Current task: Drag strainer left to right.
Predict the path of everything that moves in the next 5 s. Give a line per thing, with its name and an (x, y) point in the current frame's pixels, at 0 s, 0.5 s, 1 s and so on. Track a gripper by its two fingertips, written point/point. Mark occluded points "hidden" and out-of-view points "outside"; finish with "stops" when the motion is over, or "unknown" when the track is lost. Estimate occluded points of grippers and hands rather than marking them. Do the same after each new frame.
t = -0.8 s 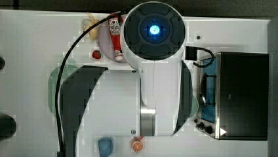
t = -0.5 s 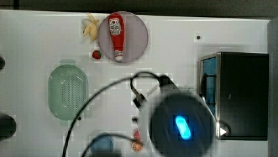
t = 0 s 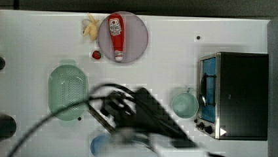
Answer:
green oval strainer: (68, 92) (68, 92) (68, 92) (68, 92) (69, 92) (70, 91) (76, 89) (92, 88) (109, 88) (127, 89) (146, 91)
gripper: (147, 130)/(120, 101) (80, 112)/(64, 91) (61, 120)/(54, 100) (59, 108)/(56, 89) (78, 109)/(77, 92) (77, 103)/(76, 86) (90, 99)/(91, 82) (101, 96)/(103, 79) (117, 98)/(119, 81) (137, 100)/(139, 83) (155, 101)/(157, 84)

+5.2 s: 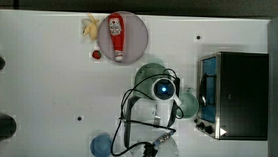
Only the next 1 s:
gripper: (160, 103)/(162, 86) (159, 104)/(156, 86) (154, 94)/(141, 73)

